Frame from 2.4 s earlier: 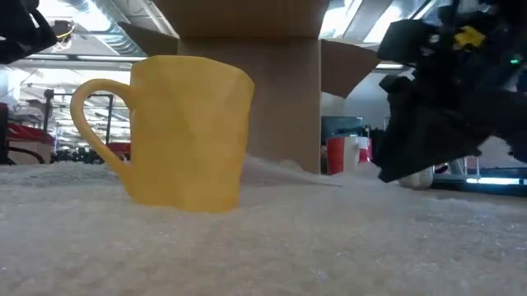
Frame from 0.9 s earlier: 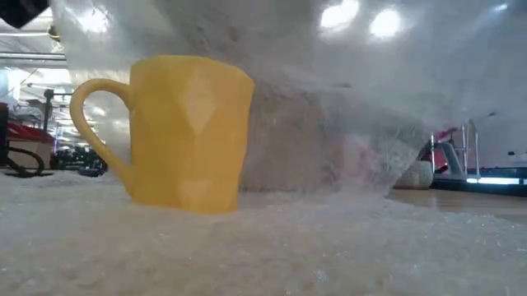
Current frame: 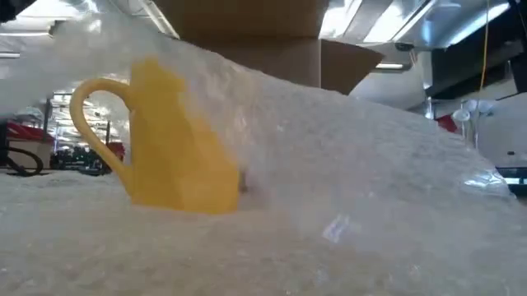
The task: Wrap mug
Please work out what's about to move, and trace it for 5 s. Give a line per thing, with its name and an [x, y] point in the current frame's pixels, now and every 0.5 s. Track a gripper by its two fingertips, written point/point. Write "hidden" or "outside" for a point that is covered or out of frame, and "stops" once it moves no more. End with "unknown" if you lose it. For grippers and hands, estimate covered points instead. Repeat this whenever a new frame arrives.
yellow faceted mug: [177, 133] [177, 133] [177, 133] [177, 133] [177, 133] [177, 133] [188, 132] [202, 130] [190, 132] [206, 131] [245, 131]
clear bubble wrap sheet: [255, 177] [255, 174] [255, 174] [255, 174] [255, 174] [255, 174] [262, 166] [265, 163] [267, 163] [278, 161] [290, 162]
left black gripper: outside outside outside outside outside outside outside [12, 76]/[10, 48] [84, 129]/[92, 118] [146, 128]/[156, 120] [166, 108]/[176, 97]
right black gripper: outside outside outside outside outside [188, 45]/[202, 48] [214, 65]/[239, 67] [236, 70]/[263, 74] [224, 70]/[254, 74] [245, 76]/[273, 77] [272, 67]/[285, 68]

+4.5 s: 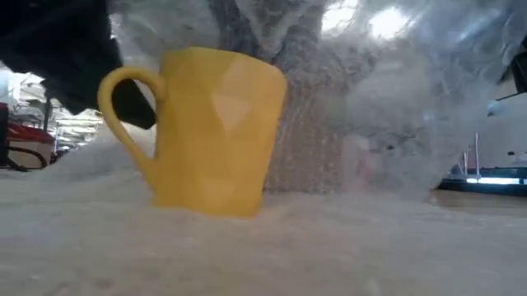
yellow faceted mug: [206, 131] [245, 131] [253, 132] [253, 132] [253, 132] [253, 132] [254, 131] [258, 130] [247, 130] stops
clear bubble wrap sheet: [278, 161] [290, 162] stops
left black gripper: [146, 128]/[156, 120] [166, 108]/[176, 97] outside outside [225, 45]/[230, 39] [221, 45]/[226, 38] [196, 29]/[201, 21] outside [238, 21]/[243, 12] [231, 34]/[237, 25] [226, 44]/[233, 35]
right black gripper: [245, 76]/[273, 77] [272, 67]/[285, 68] [272, 64]/[283, 64] [268, 64]/[282, 64] [268, 64]/[282, 64] [268, 64]/[282, 64] [267, 60]/[282, 61] [259, 53]/[282, 54] [256, 59]/[276, 59] [260, 56]/[278, 56] [263, 53]/[280, 53]

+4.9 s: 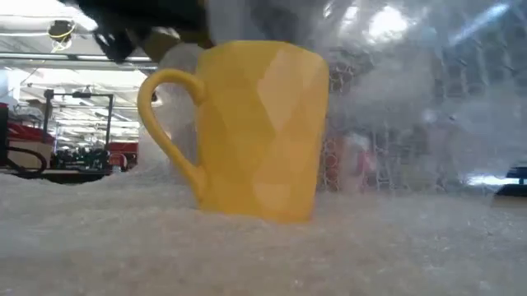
yellow faceted mug: [247, 130] [259, 127] [254, 127] [251, 128] [248, 129] [245, 128] [232, 126] [232, 126] [232, 126] [234, 125] [239, 118]
clear bubble wrap sheet: [292, 163] [293, 163] [291, 163] [290, 162] [288, 161] [272, 154] [263, 148] stops
left black gripper: [226, 44]/[233, 35] outside [40, 96]/[47, 90] outside outside outside outside outside outside outside outside
right black gripper: [263, 54]/[280, 54] [259, 48]/[278, 49] [257, 51]/[276, 53] [254, 52]/[273, 54] [251, 53]/[270, 55] [247, 51]/[266, 53] [245, 43]/[265, 45] [258, 45]/[275, 47] [262, 45]/[279, 47] [258, 41]/[278, 43] [262, 33]/[282, 35]

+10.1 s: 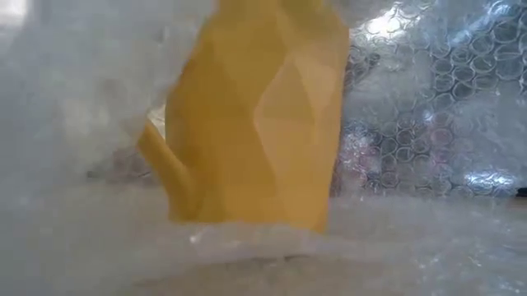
yellow faceted mug: [236, 104] [236, 106] [236, 107] [228, 112] [187, 117] [200, 115] [219, 125] [224, 127] [223, 130] [223, 133] [197, 134]
clear bubble wrap sheet: [263, 148] [263, 148] [263, 148] [264, 148] [261, 148] [267, 149] [282, 153] [286, 154] [277, 161] [266, 171] [243, 179]

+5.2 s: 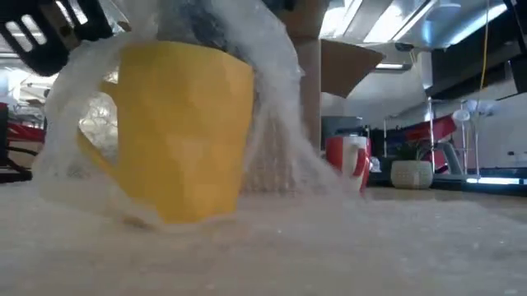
yellow faceted mug: [172, 133] [177, 132] [183, 133] [181, 133] [169, 133] [169, 127] [168, 124] [167, 123] [169, 122] [161, 117] [161, 117]
clear bubble wrap sheet: [226, 181] [226, 179] [230, 179] [227, 183] [218, 190] [254, 173] [263, 167] [263, 166] [257, 168] [263, 154] [263, 154]
left black gripper: outside [136, 29]/[148, 12] [149, 42]/[161, 25] [156, 45]/[169, 29] [136, 22]/[146, 13] [142, 34]/[158, 19] outside outside outside outside outside
right black gripper: [198, 58]/[216, 61] [202, 58]/[220, 61] [206, 58]/[224, 62] [203, 63]/[222, 66] [195, 70]/[214, 72] [191, 57]/[209, 59] [195, 53]/[214, 56] [202, 53]/[221, 56] [193, 43]/[212, 46] [189, 33]/[208, 36] [189, 33]/[208, 36]

